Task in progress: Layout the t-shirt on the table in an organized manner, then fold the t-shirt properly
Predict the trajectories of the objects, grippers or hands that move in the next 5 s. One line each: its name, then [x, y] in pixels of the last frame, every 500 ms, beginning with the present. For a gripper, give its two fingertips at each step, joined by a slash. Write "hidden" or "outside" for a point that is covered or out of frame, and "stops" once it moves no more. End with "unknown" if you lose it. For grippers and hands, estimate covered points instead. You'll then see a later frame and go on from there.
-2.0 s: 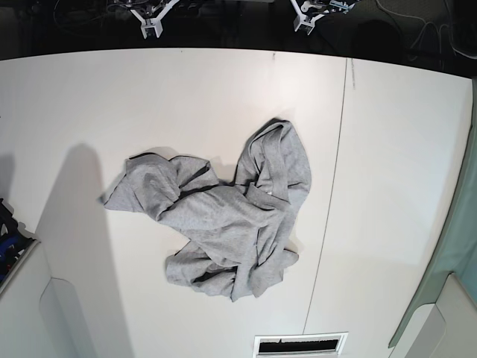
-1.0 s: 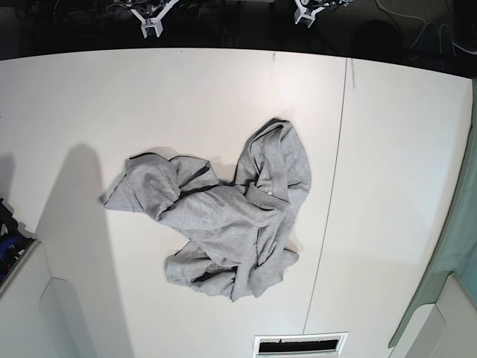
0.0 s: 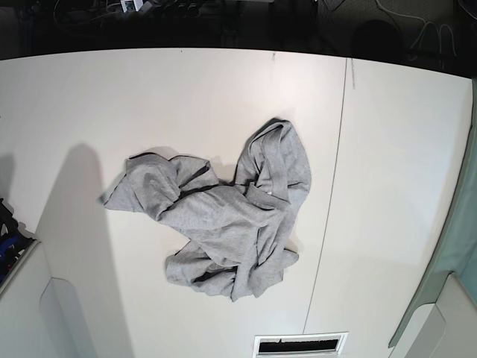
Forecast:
grey t-shirt: [226, 210] [226, 210] [226, 210] [226, 210] [226, 210] [227, 214] [231, 233] [218, 241] [189, 175] [189, 165] [189, 165]
robot's left gripper: outside outside [362, 21]/[350, 19] [414, 114]/[390, 106] [324, 176]/[301, 164] [289, 194]/[267, 182] [257, 199]/[255, 198] [198, 138]/[198, 136] [180, 52]/[182, 32] [209, 135]/[202, 111] [253, 155]/[243, 137]
robot's right gripper: outside outside outside [128, 110]/[113, 115] [113, 201]/[95, 201] [158, 214]/[140, 214] [168, 237]/[166, 237] [129, 299]/[127, 299] [92, 254]/[73, 247] [110, 171]/[93, 168] [185, 130]/[164, 135]

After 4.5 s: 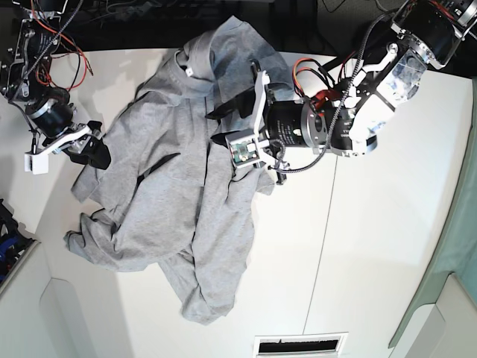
grey t-shirt: [189, 165] [189, 165] [189, 165] [201, 161] [205, 160] [206, 160] [203, 166] [199, 176] stops
robot's left gripper: [209, 135]/[202, 111] [253, 155]/[243, 137] [246, 144]/[240, 137] [298, 182]/[297, 181] [316, 185]/[315, 184] [312, 184]/[311, 183] [324, 189]/[323, 188] [330, 184]/[329, 183] [327, 174]/[326, 173] [319, 171]/[307, 161] [306, 166]/[295, 156]
robot's right gripper: [110, 171]/[93, 168] [185, 130]/[164, 135] [183, 131]/[175, 133] [132, 154]/[124, 154] [96, 155]/[83, 152] [142, 135]/[124, 133] [128, 144]/[126, 144] [72, 136]/[56, 131] [102, 108]/[90, 101] [157, 102]/[140, 100] [141, 137]/[120, 150]

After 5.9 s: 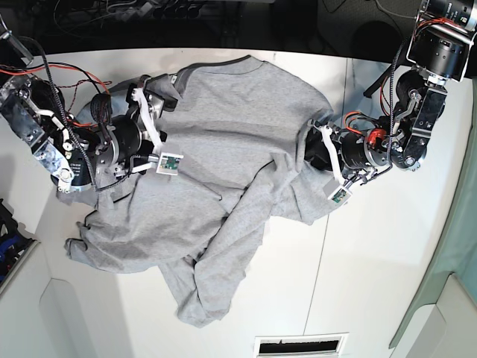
grey t-shirt: [198, 171] [198, 171] [198, 171] [193, 166] [190, 165] [189, 165] [188, 165] [187, 165] [182, 164] [176, 162] [171, 161]
robot's left gripper: [307, 161]/[296, 152] [307, 161]/[296, 152] [305, 156]/[304, 155] [309, 156]/[308, 156] [309, 156]/[308, 155] [308, 156]/[307, 156] [308, 156]/[308, 155] [310, 154]/[309, 153] stops
robot's right gripper: [175, 105]/[167, 135] [175, 89]/[169, 115] [166, 97]/[165, 99] [146, 69]/[146, 71] [129, 76]/[116, 88] [99, 149]/[80, 148] [93, 161]/[75, 157] [78, 151]/[60, 148] [74, 135]/[58, 132] [62, 125]/[51, 122] [43, 116]/[36, 114]

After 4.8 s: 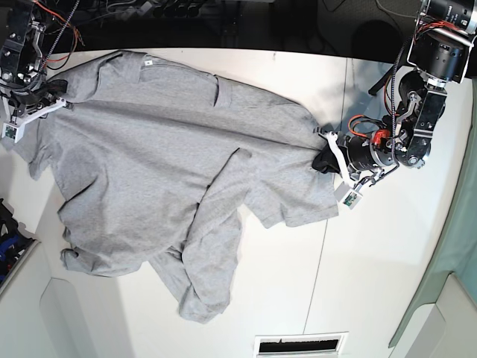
robot's left gripper: [312, 153]/[311, 152] [317, 158]/[316, 158] [317, 156]/[316, 155] [318, 145]/[314, 140] [313, 114]/[309, 109] [314, 117]/[310, 112] [314, 122]/[310, 116] [301, 127]/[296, 122] [267, 157]/[262, 151] [242, 153]/[237, 149] [254, 172]/[248, 169]
robot's right gripper: [45, 118]/[38, 116] [29, 108]/[23, 105] [14, 91]/[1, 83] [29, 132]/[17, 128] [172, 103]/[156, 112] [233, 112]/[216, 125] [237, 101]/[221, 113] [242, 92]/[227, 105] [239, 86]/[230, 94] [240, 78]/[231, 85] [251, 36]/[242, 44]

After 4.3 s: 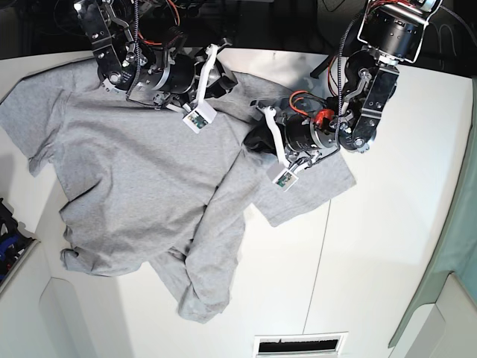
grey t-shirt: [168, 162] [166, 163] [165, 163] [165, 162] [165, 161] [165, 160] [165, 159] [166, 157] [167, 154] [169, 151] [173, 151]
robot's left gripper: [245, 146]/[240, 141] [251, 168]/[245, 165] [254, 172]/[249, 169] [254, 172]/[249, 169] [255, 172]/[249, 168] [256, 173]/[250, 169] [256, 172]/[251, 168] [256, 171]/[250, 168] [254, 168]/[248, 165] [285, 174]/[279, 170] [298, 224]/[292, 220]
robot's right gripper: [239, 86]/[230, 93] [245, 50]/[237, 58] [233, 70]/[224, 78] [222, 84]/[203, 99] [226, 40]/[208, 54] outside/[206, 16] [179, 84]/[157, 100] [183, 22]/[164, 35] [190, 5]/[171, 18] [129, 120]/[106, 127] [98, 175]/[79, 172]

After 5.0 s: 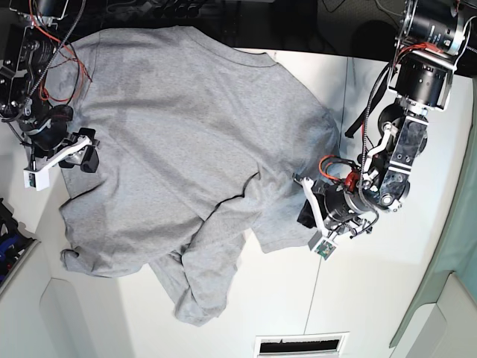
grey t-shirt: [173, 151] [174, 151] [175, 149] [177, 147] [178, 146] [183, 146] [183, 146] [183, 146] [183, 146] [192, 151] [198, 153]
robot's left gripper: [298, 224]/[292, 220] [321, 217]/[315, 215] [360, 180]/[355, 179] [332, 134]/[327, 131] [322, 152]/[316, 148] [300, 247]/[281, 239] [263, 239]/[245, 231] [266, 234]/[256, 230] [256, 222]/[253, 221] [301, 229]/[300, 229] [307, 207]/[306, 207]
robot's right gripper: [98, 175]/[79, 172] [98, 180]/[89, 178] [78, 171]/[69, 168] [76, 152]/[68, 149] [63, 170]/[54, 168] [67, 183]/[52, 179] [94, 183]/[80, 177] [101, 183]/[87, 177] [101, 182]/[87, 176] [93, 173]/[79, 168] [78, 153]/[65, 149]

